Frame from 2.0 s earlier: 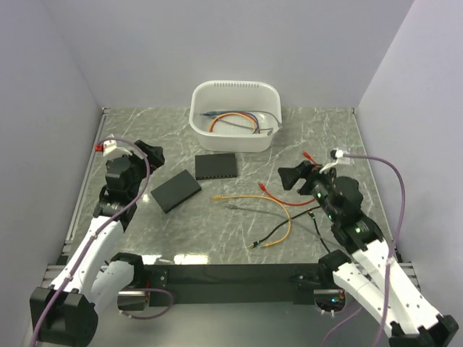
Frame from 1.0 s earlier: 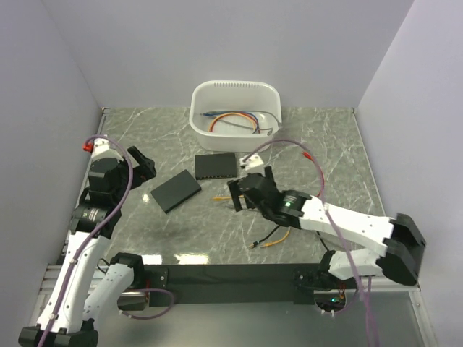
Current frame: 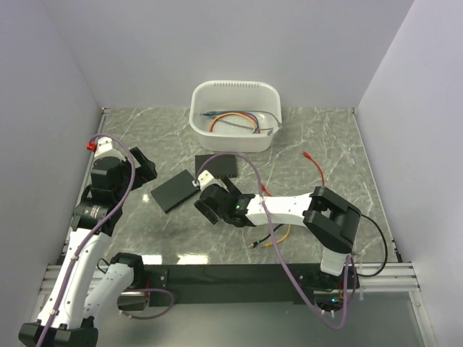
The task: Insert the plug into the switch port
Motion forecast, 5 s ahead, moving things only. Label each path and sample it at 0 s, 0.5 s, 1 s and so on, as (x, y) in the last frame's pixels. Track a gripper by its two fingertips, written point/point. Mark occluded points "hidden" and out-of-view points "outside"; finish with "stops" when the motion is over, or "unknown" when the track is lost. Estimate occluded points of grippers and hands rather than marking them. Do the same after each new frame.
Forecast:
yellow network cable: (275, 202) (276, 202) (275, 204) (266, 211) (258, 224) (244, 230) (237, 227) (233, 225) (228, 221) stops
gray network cable: (289, 219) (289, 219) (289, 220) (288, 224) (286, 232) (285, 239) stops
robot's left gripper: (128, 174)/(152, 163) (128, 174)/(152, 163) (128, 174)/(152, 163) (136, 172)/(159, 164) (167, 171)/(182, 179) (182, 186)/(188, 196) (184, 188)/(189, 198) (185, 187)/(189, 195) (185, 187)/(189, 195) (184, 186)/(187, 192) (186, 189)/(186, 189)
robot's right gripper: (214, 209)/(231, 193) (211, 200)/(227, 188) (217, 198)/(224, 193) (221, 190)/(223, 188) (211, 219)/(212, 217) (198, 224)/(197, 222) (190, 217)/(189, 215) (188, 208)/(187, 206) (187, 201)/(186, 199) (185, 204)/(184, 202) (183, 203)/(182, 201)

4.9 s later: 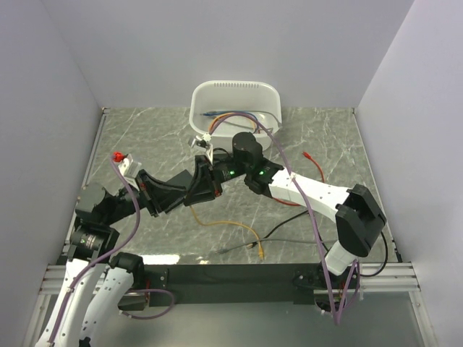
yellow network cable: (226, 222) (223, 221) (217, 221) (211, 220) (211, 219) (210, 223) (220, 224) (213, 233) (210, 227) (213, 217) (213, 215)
gray network cable: (285, 239) (284, 239) (283, 237) (282, 234) (282, 234) (282, 234) (281, 233) (281, 232) (281, 229) (279, 226) (279, 225)
robot's left gripper: (185, 189)/(186, 190) (181, 180)/(181, 181) (165, 170)/(165, 170) (162, 172)/(163, 172) (161, 172)/(161, 172) (162, 172)/(162, 172) (158, 174)/(170, 172) (173, 179)/(180, 182) (166, 173)/(173, 173) (164, 172)/(171, 168) (166, 174)/(173, 170)
robot's right gripper: (183, 203)/(183, 202) (184, 187)/(188, 178) (186, 189)/(197, 179) (172, 183)/(184, 174) (167, 182)/(173, 177) (167, 182)/(168, 182) (187, 190)/(187, 190) (187, 193)/(187, 193) (178, 185)/(178, 185) (184, 175)/(184, 175) (182, 177)/(182, 177)

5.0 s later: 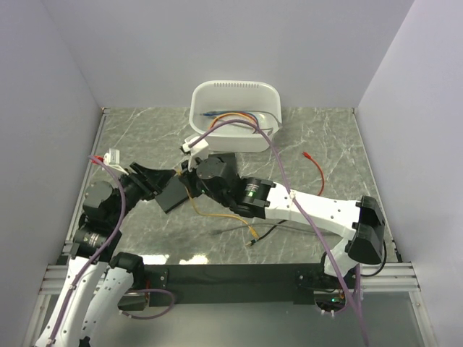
yellow network cable: (213, 215) (211, 216) (213, 218) (216, 217) (219, 216) (219, 216) (219, 216) (232, 215) (245, 214) (249, 215) (250, 215)
robot's left gripper: (166, 174)/(174, 170) (171, 175)/(175, 172) (175, 174)/(176, 174) (185, 181)/(185, 181) (184, 185)/(184, 185) (184, 185)/(184, 185) (183, 183)/(183, 183) (182, 181)/(182, 182) (166, 172)/(179, 164) (145, 190)/(158, 175) (147, 192)/(158, 178)
robot's right gripper: (181, 177)/(181, 177) (176, 182)/(176, 182) (181, 185)/(192, 177) (206, 181)/(207, 174) (186, 199)/(187, 193) (184, 194)/(185, 190) (182, 192)/(183, 189) (182, 191)/(183, 190) (200, 197)/(201, 196) (197, 205)/(198, 204) (192, 209)/(193, 208)

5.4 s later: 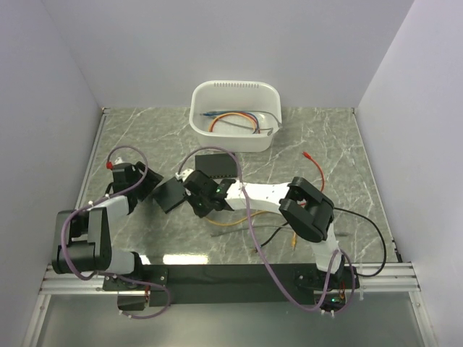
yellow network cable: (250, 216) (250, 218) (250, 218) (249, 218) (248, 219) (247, 220) stops
black network switch: (176, 191) (177, 192) (178, 193) (182, 196) stops
robot's left gripper: (151, 188)/(161, 177) (160, 192)/(171, 182) (154, 183)/(165, 172) (167, 192)/(179, 182) (169, 190)/(180, 180) (170, 189)/(181, 180) (170, 188)/(181, 179) (172, 186)/(182, 177) stops

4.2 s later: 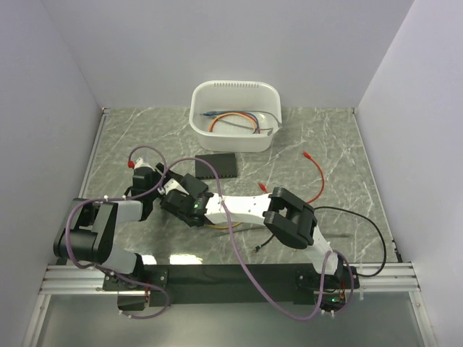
yellow network cable: (242, 222) (244, 221) (245, 220) (246, 219) (247, 218) stops
red network cable: (310, 201) (310, 201) (310, 201) (310, 201) (310, 201) (310, 201) (310, 201) (310, 201) (310, 201) (308, 204) (300, 210)
robot's left gripper: (173, 186)/(183, 177) (174, 186)/(183, 177) (175, 186)/(183, 177) (174, 185)/(183, 177) (172, 182)/(183, 174) (170, 190)/(181, 181) (153, 184)/(166, 172) (136, 169)/(158, 157) (136, 177)/(159, 166) stops
robot's right gripper: (194, 215)/(195, 213) (195, 214)/(196, 213) (194, 213)/(195, 211) (192, 212)/(193, 210) (189, 211)/(191, 209) (183, 205)/(190, 196) (206, 195)/(225, 184) (251, 171)/(268, 171) (251, 187)/(266, 187) (258, 190)/(267, 190) (261, 189)/(261, 189)

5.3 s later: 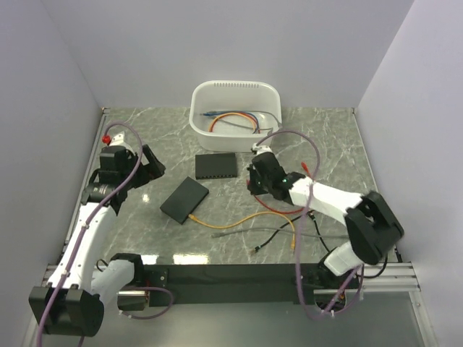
red network cable: (294, 210) (260, 210) (258, 213) (246, 220) (239, 223) (259, 211) (267, 213) (253, 214) stops
robot's left gripper: (141, 177)/(163, 167) (187, 193)/(202, 188) (202, 191)/(214, 187) (190, 188)/(202, 184) (187, 190)/(197, 188) (184, 195)/(199, 188) (161, 186)/(177, 172) (166, 187)/(180, 175) (173, 190)/(186, 179) stops
robot's right gripper: (250, 187)/(250, 187) (224, 195)/(224, 195) (219, 200)/(219, 200) (221, 217)/(221, 217) (221, 230)/(221, 230) (222, 193)/(222, 193) (213, 210)/(213, 210) (207, 214)/(207, 214) (205, 212)/(205, 212) stops

